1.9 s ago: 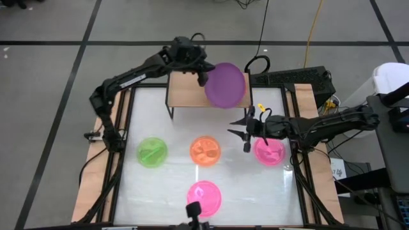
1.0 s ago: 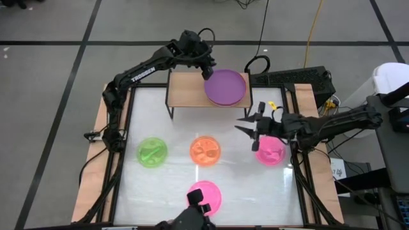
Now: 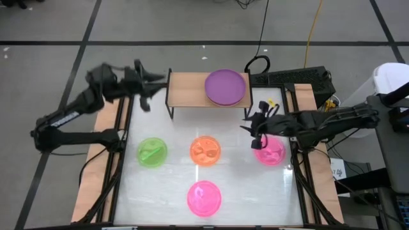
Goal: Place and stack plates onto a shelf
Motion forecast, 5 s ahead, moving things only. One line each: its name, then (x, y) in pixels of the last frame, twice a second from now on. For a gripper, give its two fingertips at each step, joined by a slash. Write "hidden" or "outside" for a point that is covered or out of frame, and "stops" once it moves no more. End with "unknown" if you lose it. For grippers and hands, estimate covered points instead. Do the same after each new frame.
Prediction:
translucent pink plate: (269, 151) (269, 151) (269, 151) (269, 150) (269, 149) (267, 147) (263, 145) (263, 143) (260, 142) (251, 139) (221, 110)
robot's left gripper: (166, 76)/(167, 83) (173, 102)/(173, 108) (175, 101)/(176, 106) (175, 101)/(176, 107) (176, 101)/(177, 107) (176, 101)/(177, 107) (176, 101)/(177, 107) (176, 102)/(177, 107) (176, 102)/(177, 107) (176, 101)/(177, 107) (171, 95)/(172, 100)
robot's right gripper: (240, 126)/(241, 120) (248, 145)/(249, 140) (256, 155)/(257, 151) (254, 154)/(256, 150) (257, 154)/(259, 150) (256, 158)/(257, 155) (257, 163)/(258, 158) (260, 159)/(262, 154) (263, 156)/(264, 154) (248, 148)/(248, 148) (218, 117)/(218, 117)

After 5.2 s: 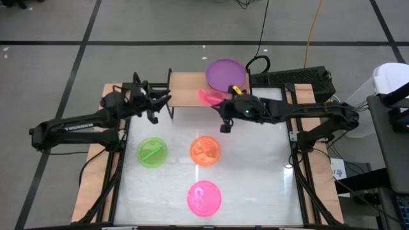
purple plate: (226, 75) (226, 73) (227, 72) (227, 72) (227, 72) (227, 72) (227, 72) (228, 75) (229, 78) (228, 82) (229, 83)
translucent pink plate: (213, 98) (200, 91) (190, 88) (190, 91) stops
robot's right gripper: (211, 107)/(211, 107) (201, 107)/(201, 107) (189, 98)/(189, 98) (187, 103)/(187, 102) (193, 98)/(194, 92) (228, 64)/(229, 61) (231, 78)/(232, 76) (235, 86)/(236, 83) (232, 91)/(232, 89) (230, 100)/(230, 97) (232, 73)/(233, 70)

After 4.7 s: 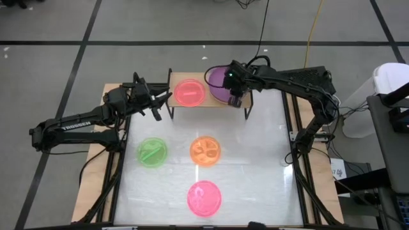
translucent green plate: (152, 152) (152, 152) (152, 152) (152, 152) (152, 152) (152, 151) (155, 151) (166, 131) (178, 111) (190, 91) (190, 90)
robot's left gripper: (169, 88)/(172, 93) (171, 98)/(174, 104) (164, 133)/(166, 138) (158, 156)/(159, 161) (156, 160)/(159, 168) (152, 158)/(155, 166) (157, 164)/(157, 164) (172, 129)/(172, 129) (185, 99)/(185, 99) (189, 99)/(189, 102) (184, 92)/(184, 99)
robot's right gripper: (231, 92)/(232, 89) (231, 73)/(233, 70) (229, 117)/(230, 114) (230, 126)/(231, 122) (230, 125)/(230, 122) (230, 129)/(230, 126) (230, 131)/(230, 128) (230, 131)/(230, 128) (230, 130)/(230, 127) (230, 128)/(231, 125) (229, 134)/(230, 130)

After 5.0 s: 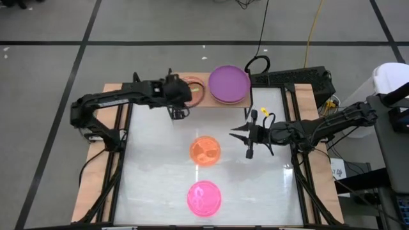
translucent orange plate: (205, 151) (205, 151) (205, 151) (206, 148) (206, 145) (205, 137) (203, 118) (200, 100) (197, 95) (192, 89) (191, 89)
robot's left gripper: (184, 92)/(184, 99) (168, 89)/(171, 97) (173, 112)/(175, 119) (172, 111)/(174, 118) (172, 111)/(174, 118) (172, 111)/(174, 117) (163, 109)/(164, 117) (155, 112)/(156, 120) stops
robot's right gripper: (229, 134)/(230, 130) (220, 151)/(220, 148) (218, 159)/(216, 153) (216, 162)/(214, 157) (215, 160)/(215, 160) (209, 151)/(209, 151) (205, 131)/(205, 131) (200, 117)/(200, 117) (199, 110)/(199, 110) (192, 102)/(192, 102) (189, 100)/(189, 100)

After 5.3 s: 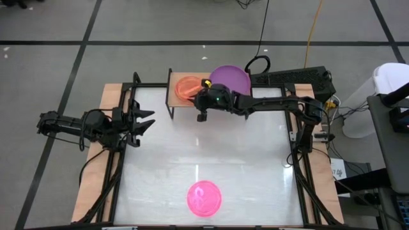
translucent pink plate: (204, 198) (204, 198) (204, 198) (204, 198) (204, 198) (204, 198) (203, 179) (198, 127) (193, 83) (193, 86) (192, 87)
robot's left gripper: (155, 113)/(156, 121) (156, 113)/(156, 121) (164, 122)/(164, 130) (190, 156)/(187, 164) (187, 188)/(183, 190) (194, 194)/(189, 196) (193, 192)/(193, 193) (181, 130)/(181, 130) (184, 95)/(184, 95) (184, 92)/(184, 95) (184, 90)/(183, 97)
robot's right gripper: (188, 98)/(188, 97) (188, 98)/(189, 93) (196, 110)/(197, 104) (220, 130)/(219, 123) (219, 138)/(218, 132) (218, 141)/(217, 135) (218, 140)/(217, 134) (237, 134)/(238, 127) (242, 136)/(242, 129) stops

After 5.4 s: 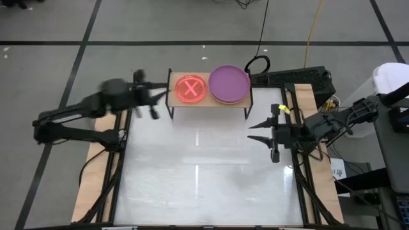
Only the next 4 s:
robot's left gripper: (170, 84)/(171, 89) (135, 96)/(135, 97) (129, 108)/(129, 108) (130, 112)/(130, 112) (145, 116)/(145, 116) (153, 121)/(153, 121) (157, 125)/(157, 125) stops
robot's right gripper: (247, 135)/(247, 128) (262, 128)/(263, 121) (269, 127)/(270, 121) (270, 121)/(272, 116) (267, 125)/(268, 120) (264, 128)/(265, 123) (261, 130)/(263, 125) (261, 125)/(264, 121) (262, 124)/(265, 119)

